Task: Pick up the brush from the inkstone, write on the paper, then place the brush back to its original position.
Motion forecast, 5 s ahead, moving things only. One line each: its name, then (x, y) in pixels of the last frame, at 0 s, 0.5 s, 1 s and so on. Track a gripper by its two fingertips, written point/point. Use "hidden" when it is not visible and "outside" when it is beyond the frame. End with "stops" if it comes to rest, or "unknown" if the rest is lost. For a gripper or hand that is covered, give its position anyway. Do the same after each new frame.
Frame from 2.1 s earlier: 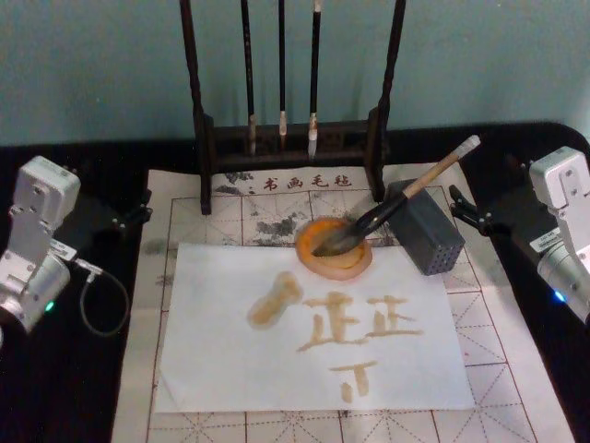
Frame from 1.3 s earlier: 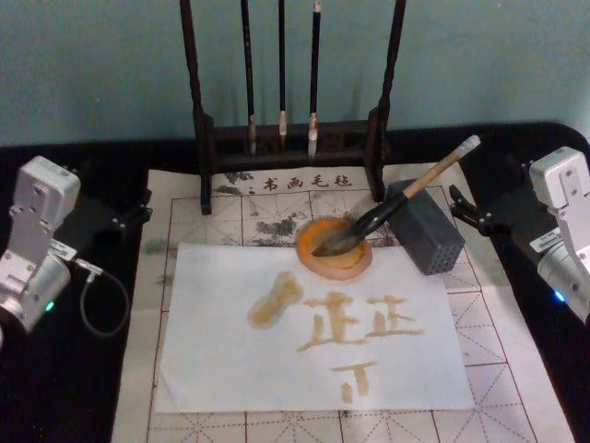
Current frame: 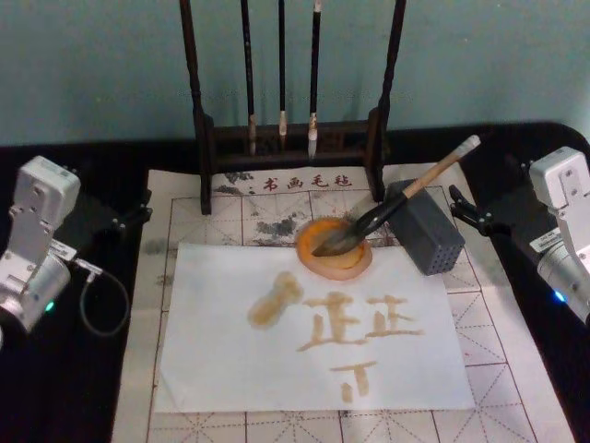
robot's right gripper: (454, 188)/(507, 158) (454, 188)/(507, 158) (454, 188)/(507, 158) (454, 188)/(507, 161) (445, 190)/(494, 176) (441, 170)/(484, 177) (437, 155)/(470, 176) (428, 147)/(457, 173) (424, 140)/(452, 166) (424, 139)/(452, 165) (426, 142)/(449, 163)

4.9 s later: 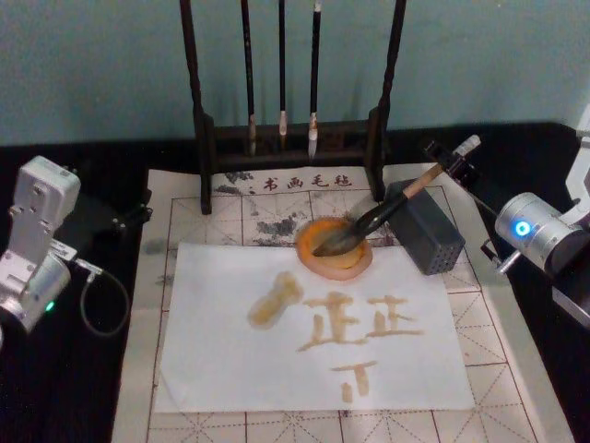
large calligraphy brush with wooden handle: (392, 202) (392, 202) (392, 201) (394, 191) (396, 181) (398, 171) (399, 172) (399, 205) (399, 234) (398, 261) (398, 282)
robot's right gripper: (425, 141)/(450, 164) (432, 147)/(444, 158) (436, 150)/(442, 156) (436, 150)/(442, 156) (438, 128)/(444, 133) (426, 110)/(434, 112) (420, 108)/(428, 107) (410, 147)/(417, 140) (406, 178)/(412, 168) (399, 213)/(403, 201) (401, 241)/(404, 228)

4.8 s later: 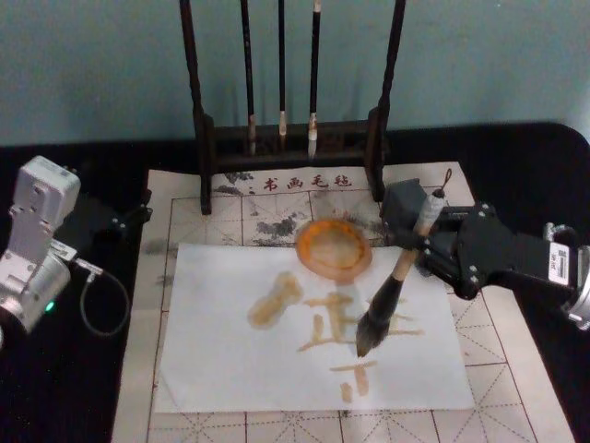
large calligraphy brush with wooden handle: (398, 277) (397, 289) (395, 299) (392, 301) (393, 304) (402, 306) (411, 308) (418, 294) (424, 276) (419, 239) (411, 197)
robot's right gripper: (400, 230)/(404, 217) (400, 249)/(403, 235) (396, 256)/(399, 242) (392, 257)/(394, 243) (391, 262)/(394, 248) (402, 266)/(405, 252) (411, 267)/(414, 253) (424, 263)/(426, 249) (430, 235)/(433, 222) (439, 160)/(444, 152) (438, 108)/(444, 106)

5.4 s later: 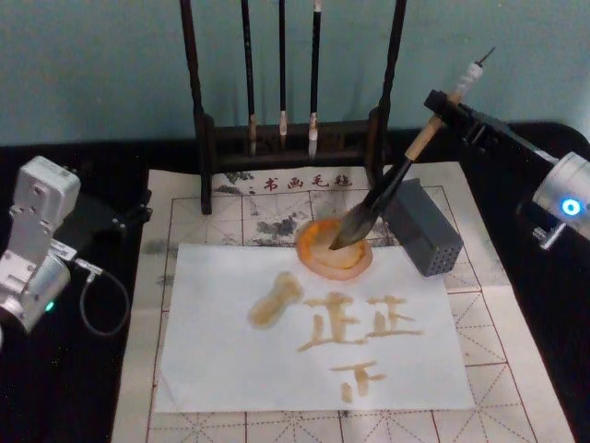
large calligraphy brush with wooden handle: (405, 163) (399, 169) (398, 176) (393, 183) (390, 188) (390, 192) (391, 194) (391, 194) (392, 197) stops
robot's right gripper: (434, 96)/(439, 98) (433, 108)/(439, 112) (434, 118)/(440, 124) (430, 128)/(435, 134) (426, 136)/(432, 142) (428, 140)/(434, 146) (429, 142)/(434, 148) (429, 141)/(434, 147) (424, 137)/(436, 150) (418, 130)/(442, 156) (417, 129)/(444, 158)

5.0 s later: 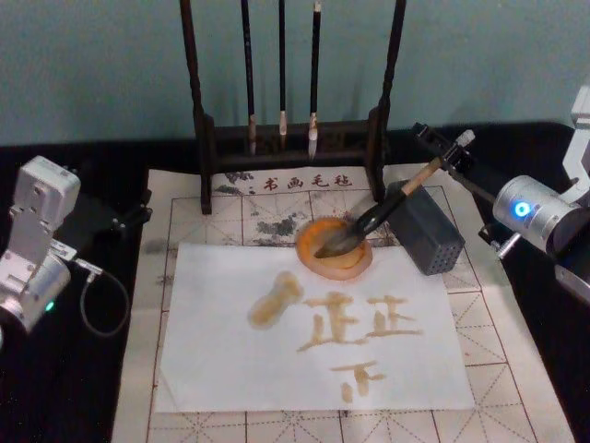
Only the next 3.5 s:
robot's right gripper: (417, 129)/(444, 158) (427, 138)/(453, 167) (435, 158)/(469, 173) (420, 190)/(465, 177) (412, 212)/(458, 187) stops

